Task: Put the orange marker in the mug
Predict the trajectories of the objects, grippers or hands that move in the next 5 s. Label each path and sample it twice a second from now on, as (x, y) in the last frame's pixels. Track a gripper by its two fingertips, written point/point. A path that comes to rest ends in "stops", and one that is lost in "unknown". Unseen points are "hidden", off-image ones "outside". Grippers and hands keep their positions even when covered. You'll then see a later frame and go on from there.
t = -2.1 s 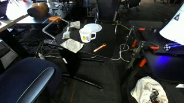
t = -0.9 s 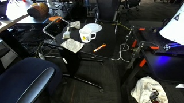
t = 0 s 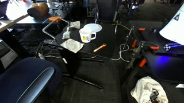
orange marker: (100, 48) (100, 48) (100, 48) (100, 48) (100, 48) (100, 48) (100, 48) (100, 48) (100, 48) (97, 47) (93, 46)
gripper: (118, 7)/(129, 14) (115, 8)/(126, 15) (103, 19)/(114, 26) (102, 34)/(114, 39) (98, 39)/(107, 45) (95, 40)/(103, 47) (95, 42)/(103, 48) (95, 44)/(103, 50) (96, 47)/(100, 50) (97, 48)/(98, 49) (91, 47)/(92, 48)

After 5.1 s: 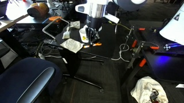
orange marker: (93, 45) (81, 29) (75, 15) (76, 12) (77, 16) (79, 17) (81, 18) (81, 19) (81, 22) (82, 25) (85, 29)
gripper: (90, 46)/(90, 47) (76, 27)/(77, 29) (72, 9)/(72, 10) (74, 10)/(73, 10) (76, 13)/(75, 14) (78, 14)/(77, 15) (80, 14)/(79, 15) (79, 15)/(77, 15) (78, 16)/(77, 17) (80, 21)/(79, 21) (82, 22)/(78, 25)

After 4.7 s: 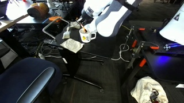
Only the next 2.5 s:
orange marker: (82, 26) (86, 31) (89, 33) stops
gripper: (81, 22)/(79, 23) (83, 22)/(78, 25) (81, 14)/(71, 19) (82, 13)/(73, 18) (88, 13)/(82, 19) (93, 13)/(88, 20)

